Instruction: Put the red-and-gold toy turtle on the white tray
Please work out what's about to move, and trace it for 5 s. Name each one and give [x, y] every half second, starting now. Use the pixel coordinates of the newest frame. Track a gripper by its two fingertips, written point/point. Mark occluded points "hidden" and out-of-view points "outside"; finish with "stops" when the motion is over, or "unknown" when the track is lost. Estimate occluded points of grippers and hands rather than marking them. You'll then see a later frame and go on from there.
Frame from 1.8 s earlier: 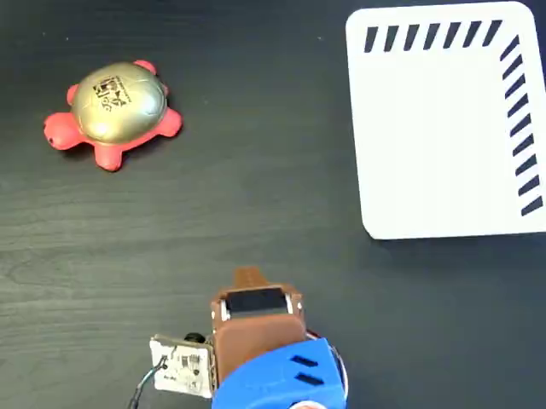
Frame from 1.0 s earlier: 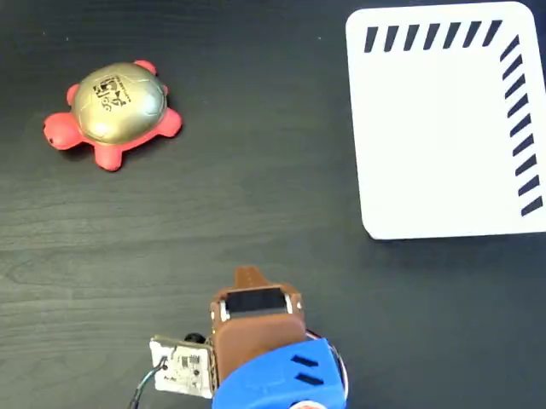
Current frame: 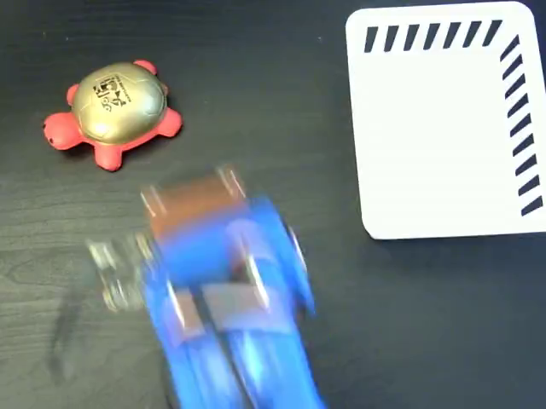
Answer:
red-and-gold toy turtle: [115, 113] [115, 113] [115, 113] [115, 113] [115, 113] [115, 113] [115, 113] [116, 113] [119, 114] [128, 111] [160, 84]
robot gripper: [193, 194]/[197, 207] [159, 144]/[171, 180] [131, 101]/[152, 162] [122, 86]/[145, 158] [115, 75]/[140, 153] [116, 74]/[139, 152] [115, 73]/[138, 151] [109, 73]/[133, 150] [112, 76]/[134, 148] [122, 75]/[141, 141] [157, 47]/[174, 118]

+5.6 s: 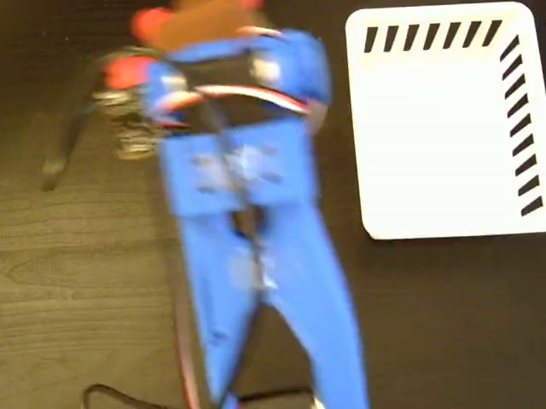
red-and-gold toy turtle: [199, 53] [341, 64] [437, 71] [440, 80] [449, 89] [453, 95] [451, 96] [449, 95] [440, 120] [435, 139] [435, 139]
robot gripper: [200, 14]/[215, 90] [349, 26]/[350, 102] [451, 35]/[441, 109] [455, 44]/[445, 116] [464, 54]/[453, 126] [469, 60]/[457, 132] [467, 60]/[456, 134] [465, 56]/[455, 140] [464, 52]/[455, 145] stops

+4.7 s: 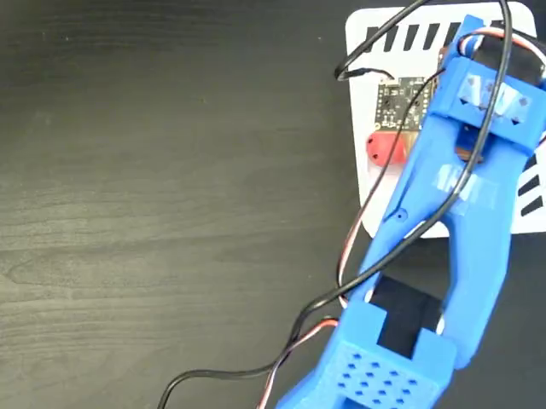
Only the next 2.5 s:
robot gripper: [464, 50]/[455, 146] [464, 50]/[455, 145] [352, 29]/[349, 96] [231, 6]/[237, 44] [176, 108]/[182, 126] [223, 229]/[226, 240]

